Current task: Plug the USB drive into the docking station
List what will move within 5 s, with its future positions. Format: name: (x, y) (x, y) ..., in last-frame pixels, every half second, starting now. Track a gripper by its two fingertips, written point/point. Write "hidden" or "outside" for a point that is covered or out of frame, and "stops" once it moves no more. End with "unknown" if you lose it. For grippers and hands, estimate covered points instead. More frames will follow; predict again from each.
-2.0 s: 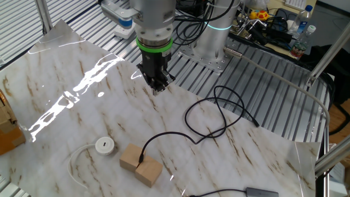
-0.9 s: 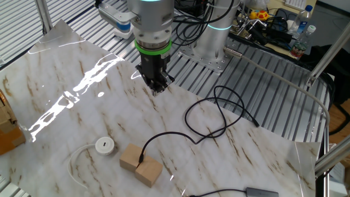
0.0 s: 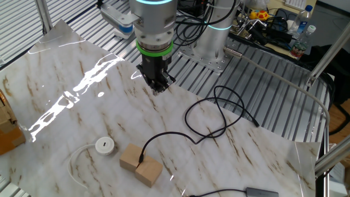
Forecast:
robot gripper: (154, 95)/(156, 96) (153, 96)/(155, 97) (153, 96)/(155, 97) (153, 96)/(155, 97) (154, 95)/(156, 96) (153, 95)/(156, 96) (151, 95)/(156, 98) (149, 96)/(156, 99) (143, 110)/(150, 114) (139, 118)/(145, 123) (133, 126)/(140, 132)

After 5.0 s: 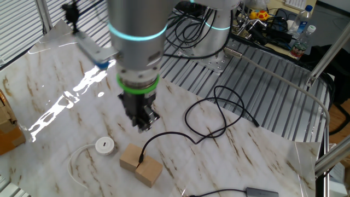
robot gripper: (133, 126)/(140, 132) (130, 134)/(136, 140) (132, 140)/(138, 145) (135, 144)/(141, 149) (135, 148)/(142, 153) (137, 150)/(143, 155) stops

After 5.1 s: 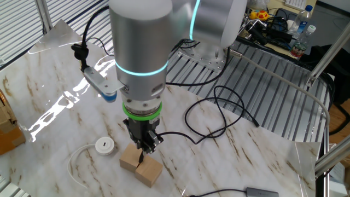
robot gripper: (138, 149)/(144, 154) (137, 152)/(144, 157) (137, 155)/(143, 160) (136, 157)/(143, 162) (137, 157)/(143, 162) (137, 158)/(143, 162) (138, 159)/(142, 162) (138, 159)/(142, 161) (138, 159)/(142, 161) (137, 157)/(141, 160) (135, 154)/(139, 157)

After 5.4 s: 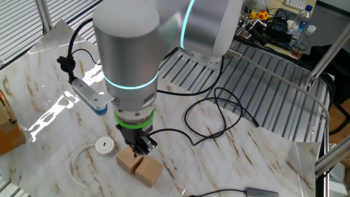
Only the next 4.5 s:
black USB cable: (203, 120) (202, 121) (200, 121) (197, 120) (193, 120) (189, 121) stops
robot gripper: (133, 152)/(137, 155) (129, 151)/(133, 154) (125, 150)/(128, 153) (119, 145)/(123, 148) (112, 143)/(115, 146) (105, 145)/(109, 148) (104, 144)/(108, 147) stops

